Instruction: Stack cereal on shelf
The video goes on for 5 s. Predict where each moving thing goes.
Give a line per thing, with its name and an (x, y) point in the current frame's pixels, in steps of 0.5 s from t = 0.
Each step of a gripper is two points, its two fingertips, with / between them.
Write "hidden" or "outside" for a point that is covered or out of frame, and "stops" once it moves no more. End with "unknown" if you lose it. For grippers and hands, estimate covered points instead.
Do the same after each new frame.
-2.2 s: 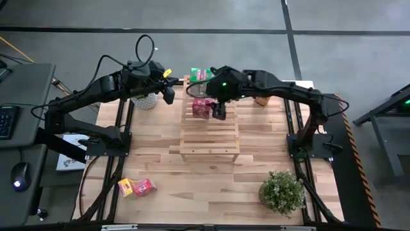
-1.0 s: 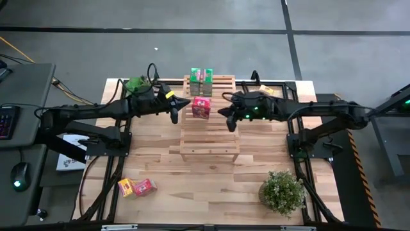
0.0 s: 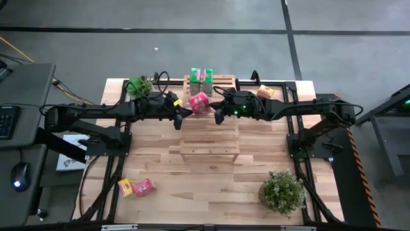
pink cereal box: (200, 104) (201, 105) (201, 106) (202, 107) (203, 108) stops
robot's right gripper: (210, 105)/(210, 105) (207, 105)/(207, 105) (207, 112)/(207, 112) (207, 114)/(207, 114) (207, 121)/(207, 121) (209, 122)/(209, 122) (211, 123)/(211, 123) (211, 124)/(211, 124) (220, 131)/(220, 131) (220, 118)/(223, 112) (215, 118)/(215, 107)

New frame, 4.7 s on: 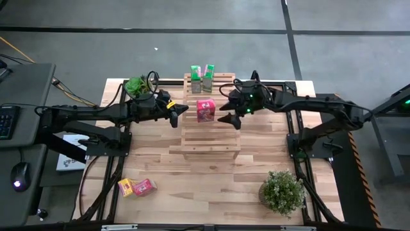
pink cereal box: (206, 110) (206, 110) (206, 111) (206, 112) (206, 112) (206, 112) (206, 113) (206, 112) (200, 104) (193, 93) (194, 93)
robot's left gripper: (188, 107)/(188, 107) (188, 106)/(188, 106) (185, 103)/(185, 103) (182, 102)/(183, 103) (190, 103)/(192, 114) (195, 103)/(198, 115) (201, 107)/(203, 119) (202, 111)/(204, 119) (199, 105)/(200, 111) (190, 96)/(194, 100) (187, 96)/(193, 99)
robot's right gripper: (218, 120)/(219, 111) (211, 117)/(212, 106) (207, 117)/(207, 107) (207, 114)/(207, 108) (207, 115)/(207, 108) (207, 115)/(207, 109) (207, 117)/(206, 110) (207, 117)/(207, 110) (214, 115)/(215, 105) (223, 106)/(225, 96) (224, 107)/(226, 98)

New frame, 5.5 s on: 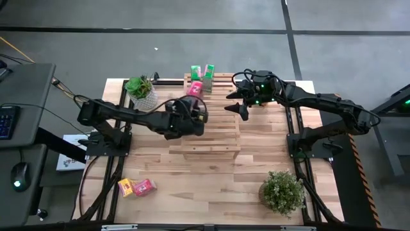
robot's left gripper: (190, 98)/(197, 100) (191, 98)/(198, 99) (191, 98)/(198, 100) (194, 102)/(201, 104) (192, 100)/(199, 103) (189, 99)/(199, 102) (190, 96)/(202, 100) (194, 88)/(206, 95) (197, 80)/(208, 92) (162, 95)/(171, 100) (183, 97)/(183, 97)

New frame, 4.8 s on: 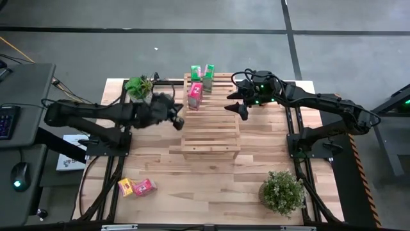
robot's left gripper: (182, 105)/(183, 105) (186, 97)/(186, 97) (189, 101)/(189, 101) (188, 103)/(188, 103) (175, 92)/(175, 92) (175, 93)/(175, 93) (179, 126)/(179, 127) (186, 157)/(183, 163) (178, 151)/(174, 160) (150, 173)/(152, 187) (148, 176)/(153, 189)
robot's right gripper: (225, 108)/(227, 99) (225, 108)/(228, 99) (225, 108)/(228, 99) (225, 105)/(228, 97) (226, 96)/(231, 89) (237, 90)/(245, 83) (242, 96)/(249, 88) stops

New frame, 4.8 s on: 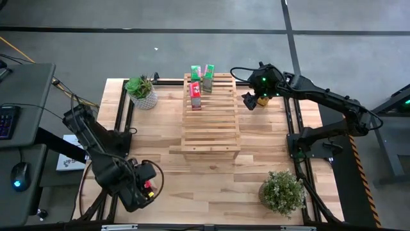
pink cereal box: (144, 188) (144, 188) (144, 188) (144, 188) (144, 188) (147, 185) (159, 170) (198, 118) (216, 96) (217, 99) (217, 99)
robot's left gripper: (146, 177)/(152, 189) (146, 178)/(149, 191) (144, 179)/(148, 191) (140, 180)/(144, 192) (141, 180)/(145, 192) (143, 181)/(146, 188) (149, 172)/(150, 179) (201, 99)/(204, 107) (208, 90)/(214, 94) (213, 96)/(218, 100) (213, 93)/(218, 97)

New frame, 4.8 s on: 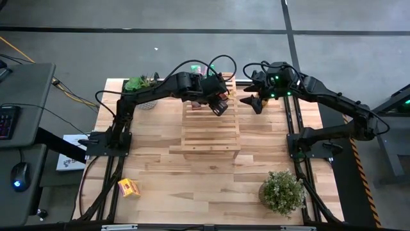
robot's left gripper: (212, 94)/(217, 99) (214, 88)/(221, 95) (215, 84)/(222, 91) (201, 75)/(207, 82) (182, 97)/(183, 97) (171, 97)/(171, 97) stops
robot's right gripper: (240, 100)/(244, 92) (240, 100)/(243, 91) (240, 100)/(243, 91) (236, 102)/(239, 93) (230, 112)/(231, 108) (223, 107)/(223, 107) (216, 105)/(216, 105) (221, 99)/(221, 99) (217, 92)/(217, 92) (217, 94)/(217, 94) (215, 100)/(215, 100)

